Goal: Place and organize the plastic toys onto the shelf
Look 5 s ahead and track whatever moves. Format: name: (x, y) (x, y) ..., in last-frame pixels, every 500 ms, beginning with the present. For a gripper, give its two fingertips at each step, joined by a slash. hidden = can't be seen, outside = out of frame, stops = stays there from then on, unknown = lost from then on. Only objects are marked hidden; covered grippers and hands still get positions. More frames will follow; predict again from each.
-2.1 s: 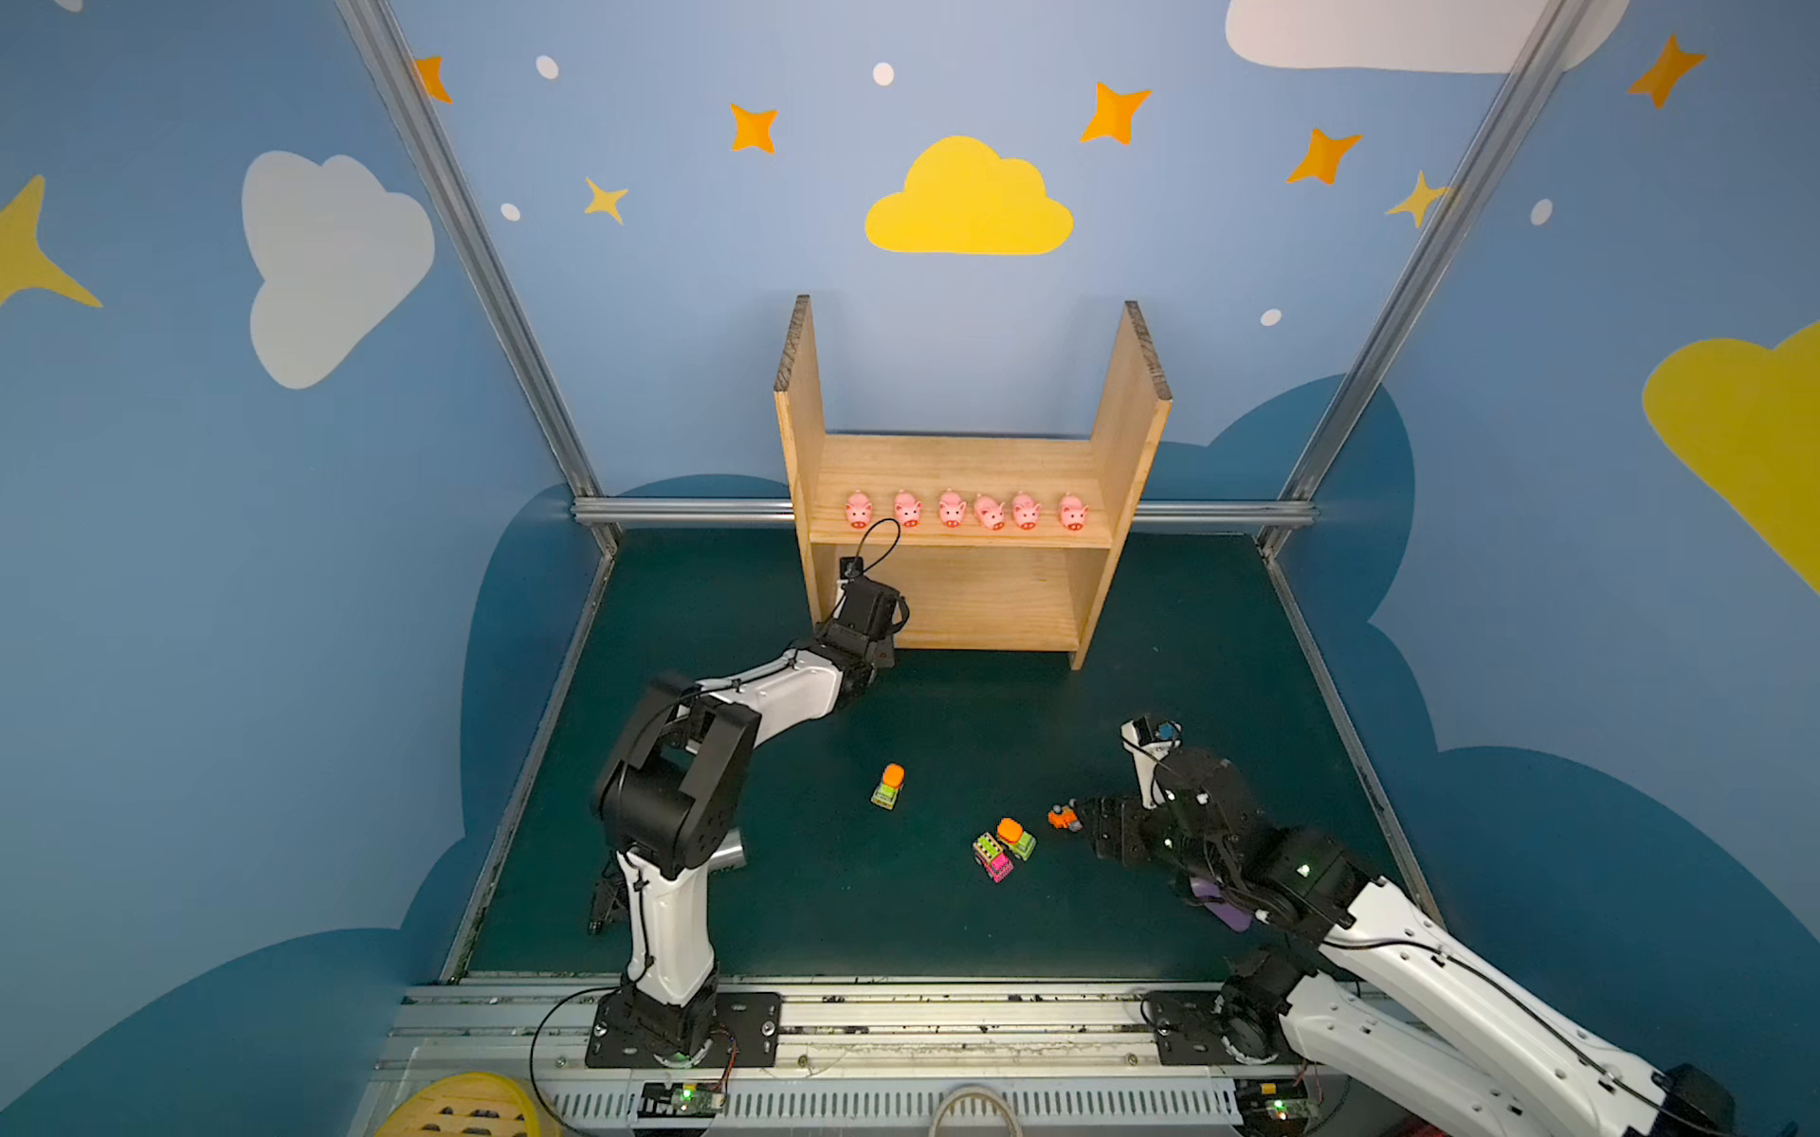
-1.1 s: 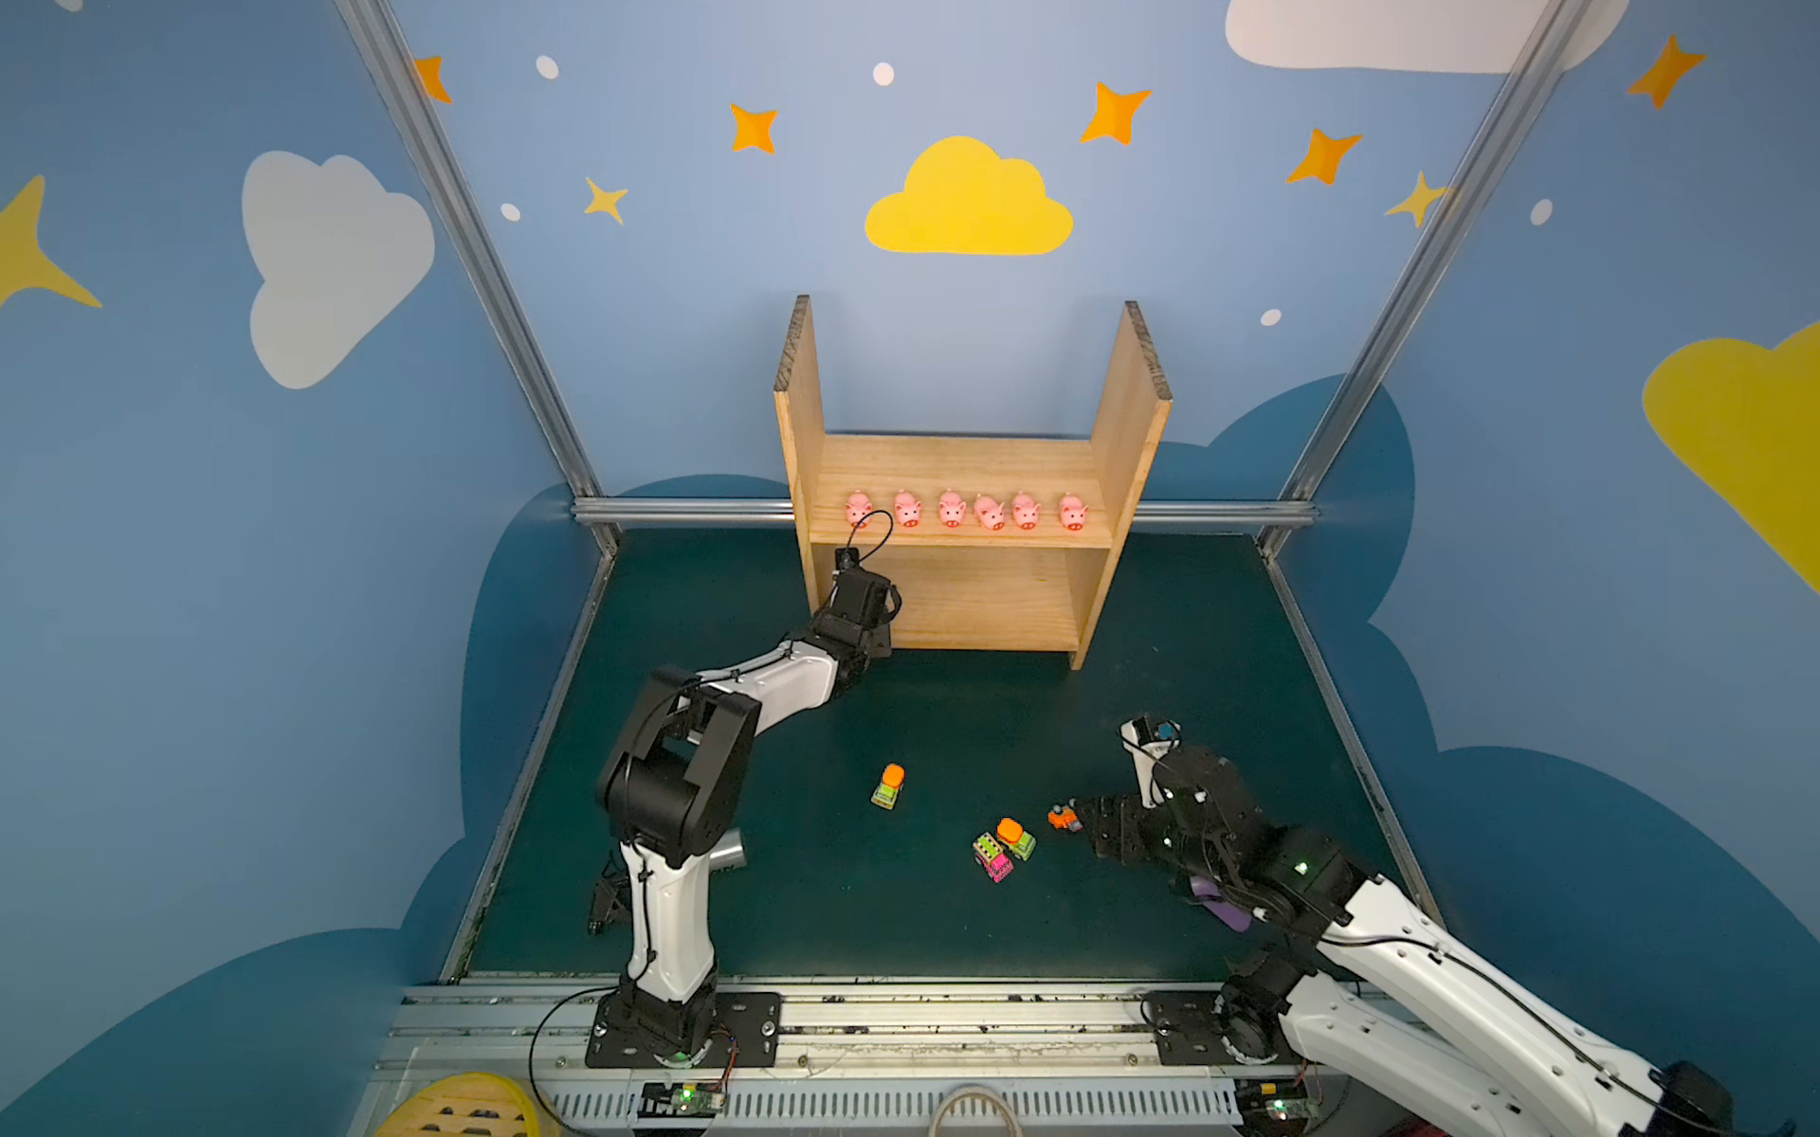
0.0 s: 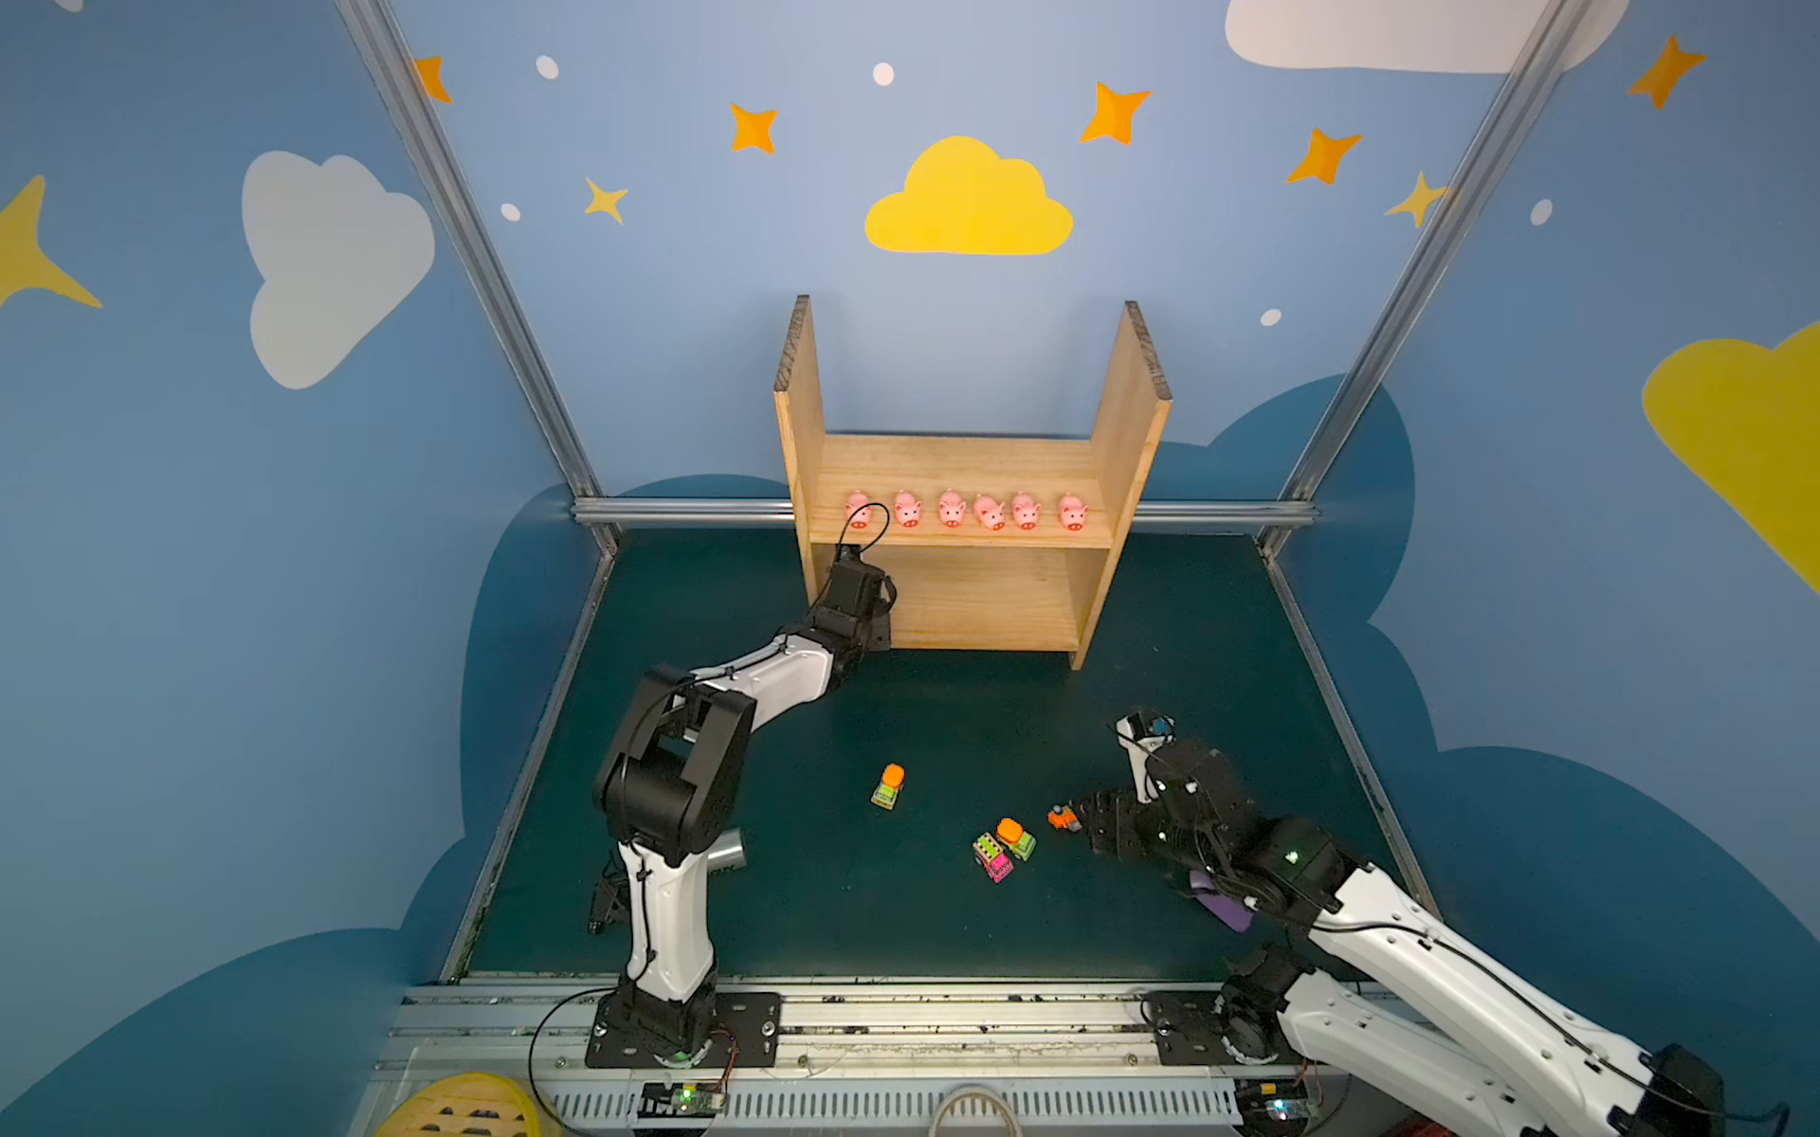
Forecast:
left gripper: (850, 611)/(873, 614) (850, 611)/(873, 614) (849, 609)/(872, 614) (848, 606)/(871, 614) (847, 605)/(872, 614) (845, 605)/(880, 616) (845, 612)/(886, 624) (846, 614)/(889, 623) (866, 621)/(911, 629) stops

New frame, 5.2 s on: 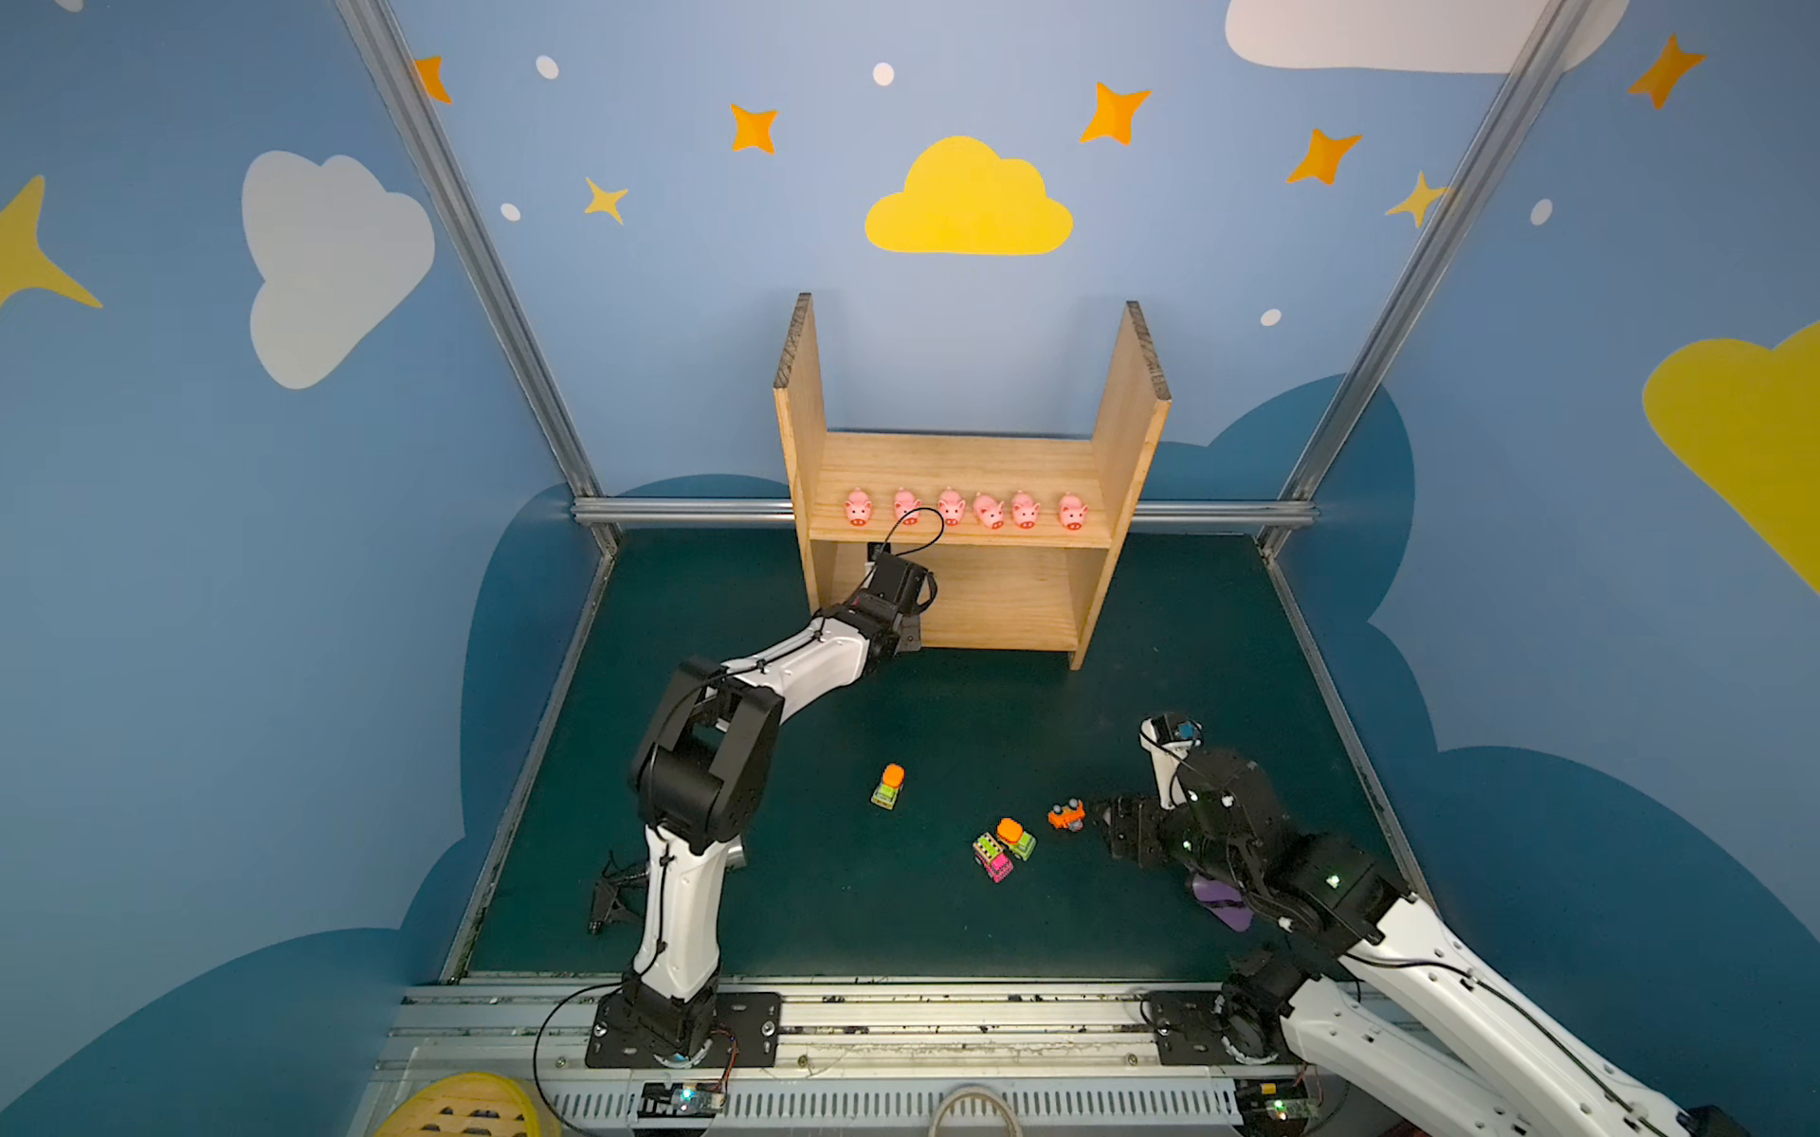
left gripper: (873, 611)/(916, 623) (861, 609)/(906, 620) (859, 611)/(904, 623) (871, 629)/(917, 639) (884, 646)/(929, 655) (863, 696)/(904, 713) (843, 747)/(876, 771) (839, 793)/(865, 816) (860, 793)/(891, 816) (880, 785)/(917, 805) (887, 785)/(921, 804)
right gripper: (1106, 844)/(1103, 807) (1106, 844)/(1103, 807) (1106, 844)/(1103, 807) (1111, 848)/(1108, 811) (1116, 852)/(1113, 815) (1108, 859)/(1107, 822) (1077, 864)/(1080, 827) (1043, 869)/(1046, 833) (1038, 862)/(1044, 825) (1080, 872)/(1086, 835) (1094, 881)/(1097, 844)

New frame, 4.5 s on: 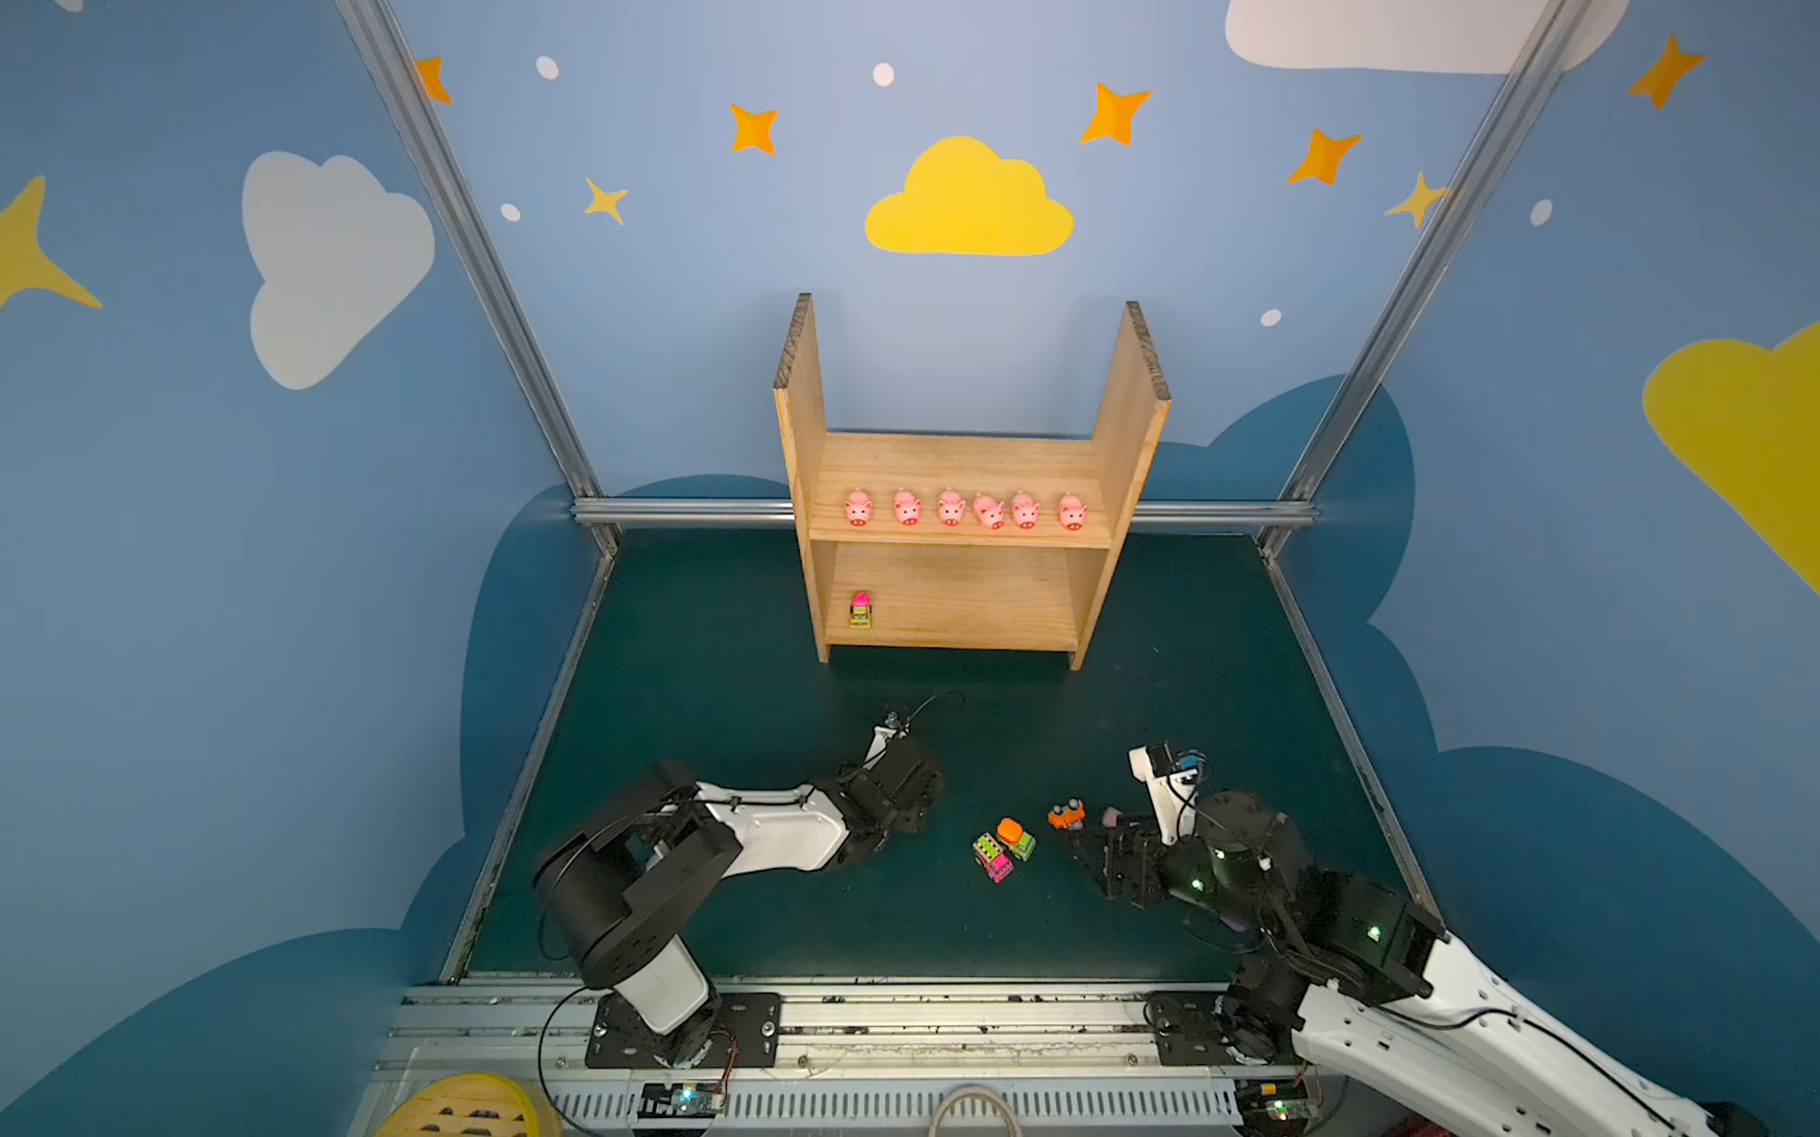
left gripper: (882, 785)/(919, 804) (887, 785)/(921, 804) (900, 793)/(923, 804) (908, 785)/(931, 796) (914, 744)/(937, 753) (908, 687)/(930, 694) (897, 632)/(920, 638) (893, 621)/(916, 627) stops

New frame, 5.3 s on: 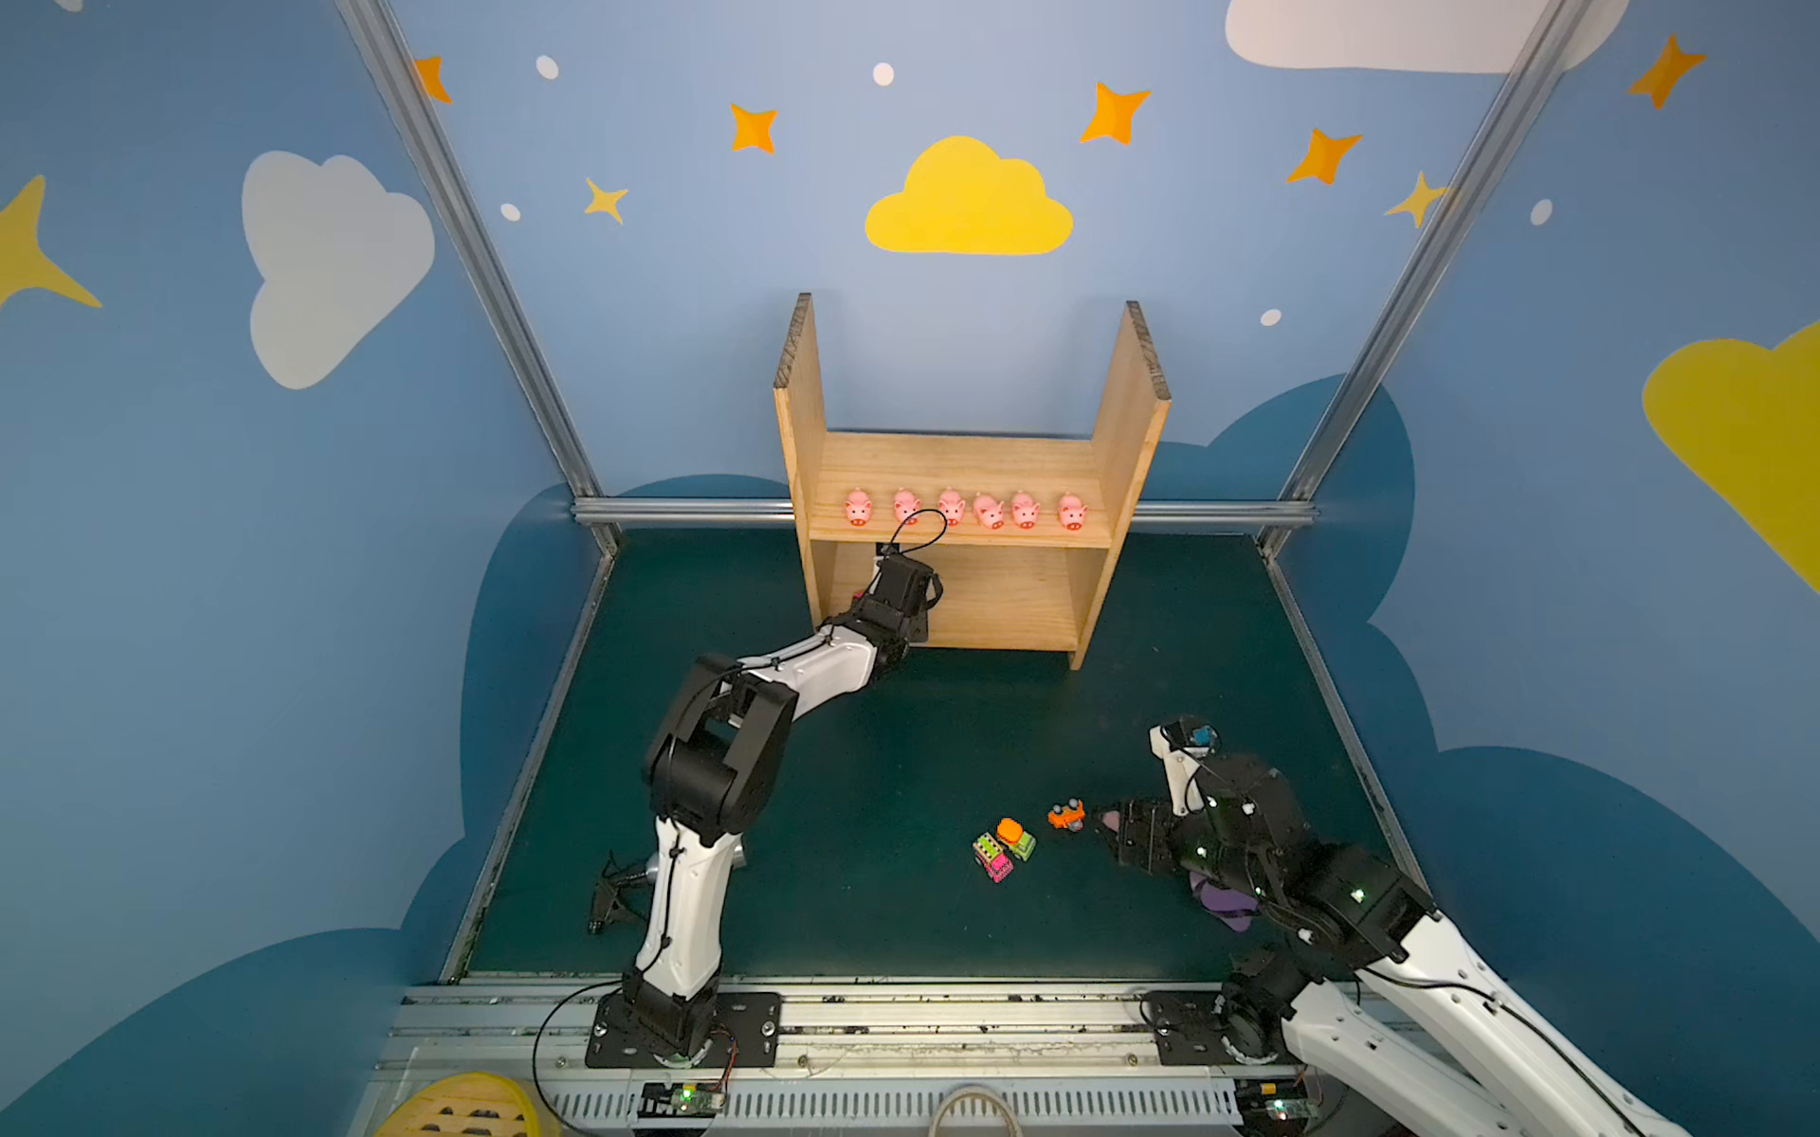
left gripper: (884, 611)/(910, 617) (880, 610)/(914, 617) (876, 608)/(919, 617) (881, 635)/(926, 643) (899, 678)/(945, 691) (870, 731)/(904, 743) (837, 774)/(860, 787) (814, 795)/(834, 810) stops
right gripper: (1109, 850)/(1112, 813) (1109, 850)/(1112, 813) (1109, 850)/(1112, 813) (1097, 859)/(1099, 822) (1082, 871)/(1085, 834) (1058, 880)/(1063, 841) (1030, 885)/(1039, 848) (997, 881)/(1016, 849) (977, 872)/(1002, 845) stops

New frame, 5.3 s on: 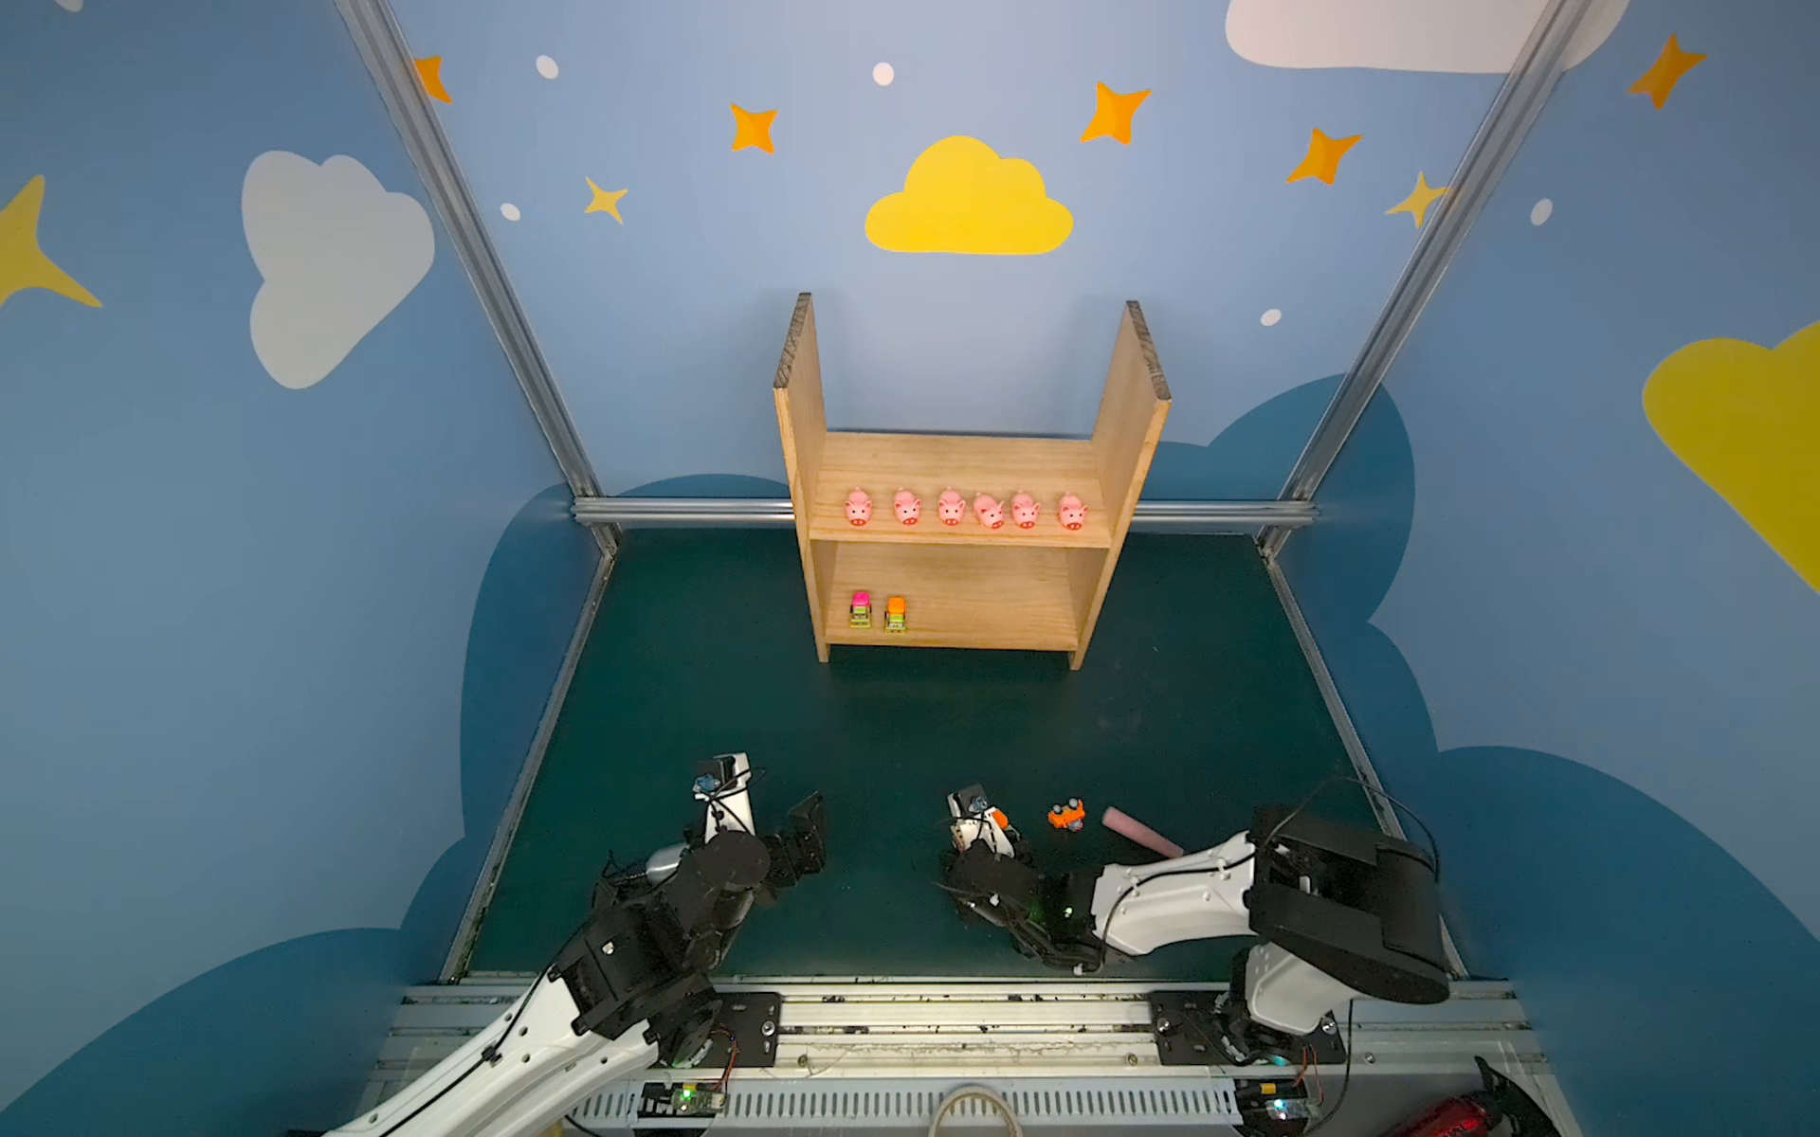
right gripper: (967, 867)/(990, 850) (962, 863)/(982, 849) (949, 845)/(970, 831) (945, 767)/(968, 755) (926, 677)/(948, 668) (921, 628)/(944, 621) (920, 617)/(943, 611) (919, 614)/(941, 608) (913, 614)/(947, 608) (916, 617)/(953, 608) (935, 650)/(970, 639)

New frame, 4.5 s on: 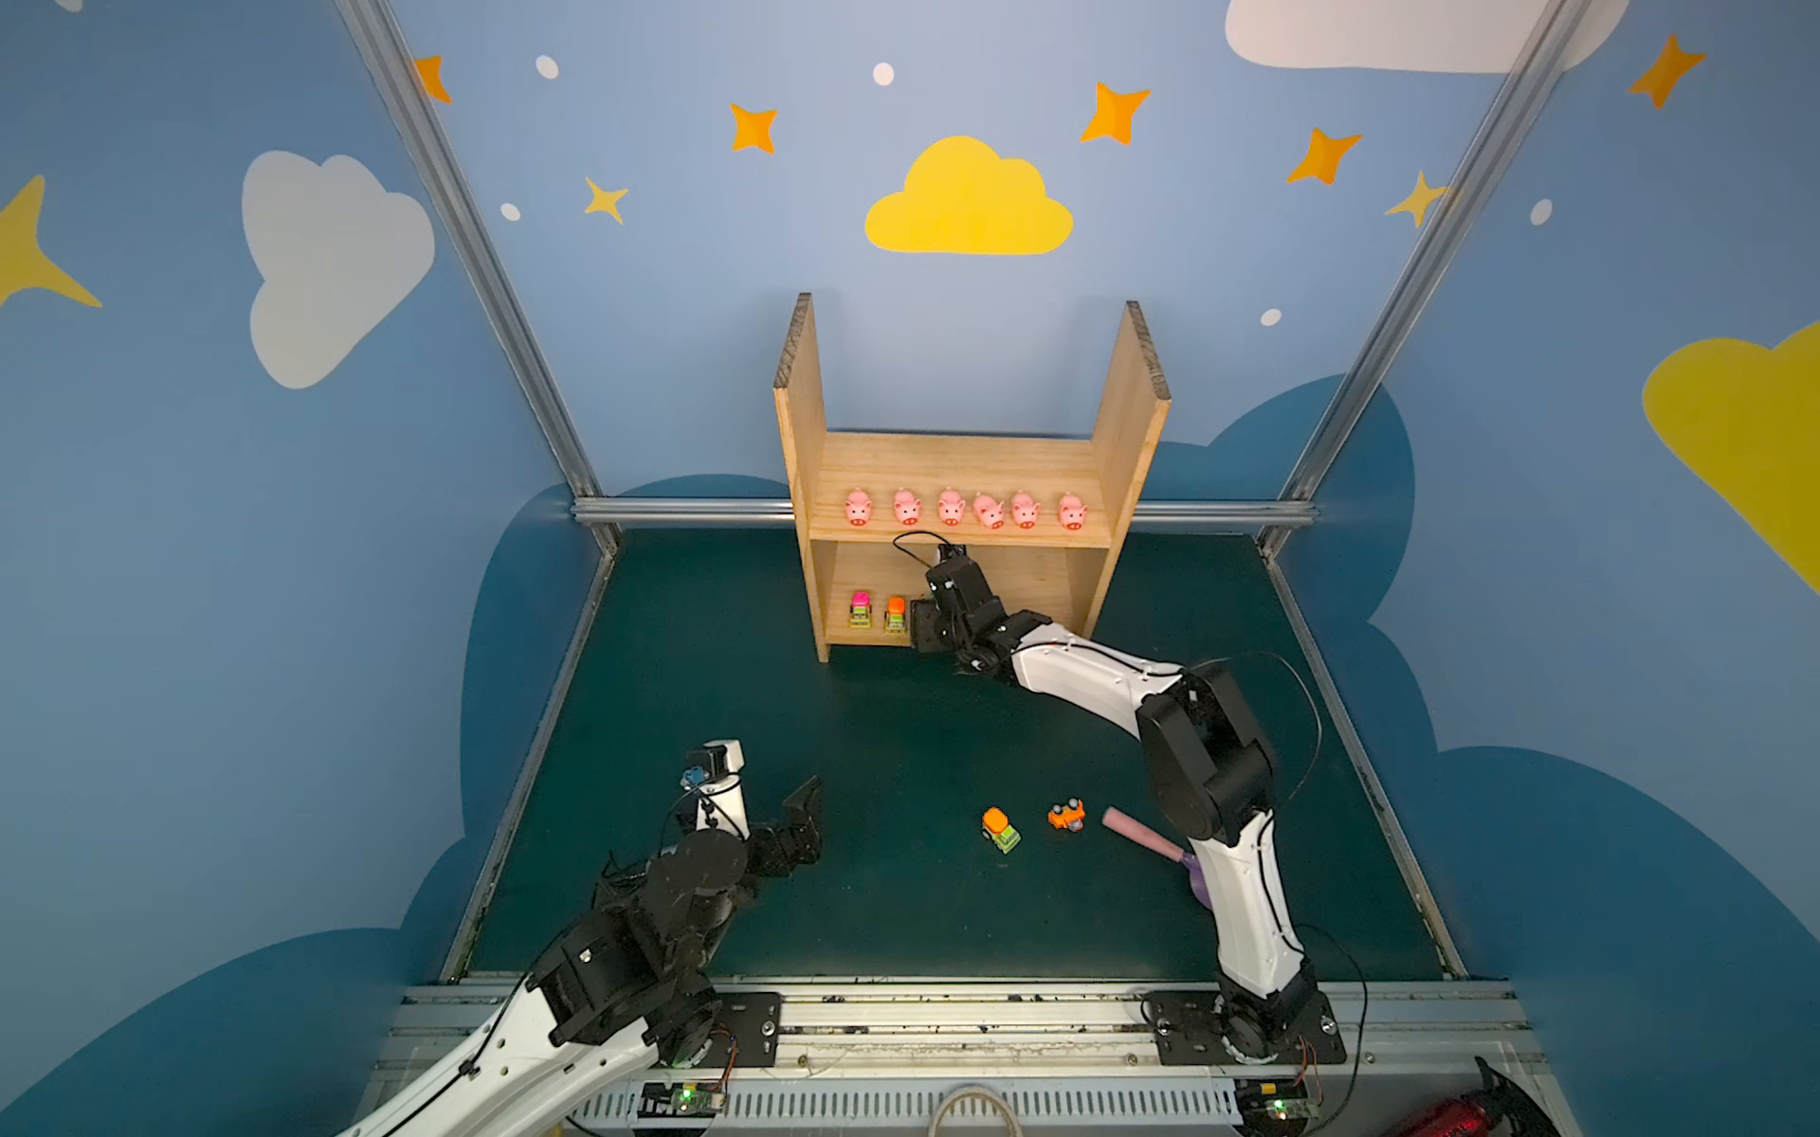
left gripper: (808, 779)/(825, 796) (806, 779)/(823, 796) (822, 777)/(841, 794) (860, 786)/(880, 803) (867, 792)/(889, 807) (865, 796)/(886, 810) (855, 797)/(875, 811) (852, 800)/(872, 814) stops
right gripper: (916, 617)/(953, 608) (935, 650)/(970, 639) (968, 743)/(998, 724) (988, 842)/(1011, 814) (978, 845)/(1007, 817) (973, 844)/(1004, 819) (974, 840)/(1003, 820) (975, 839)/(1000, 821) (978, 840)/(1000, 823) (985, 840)/(1007, 823) (987, 825)/(1010, 808)

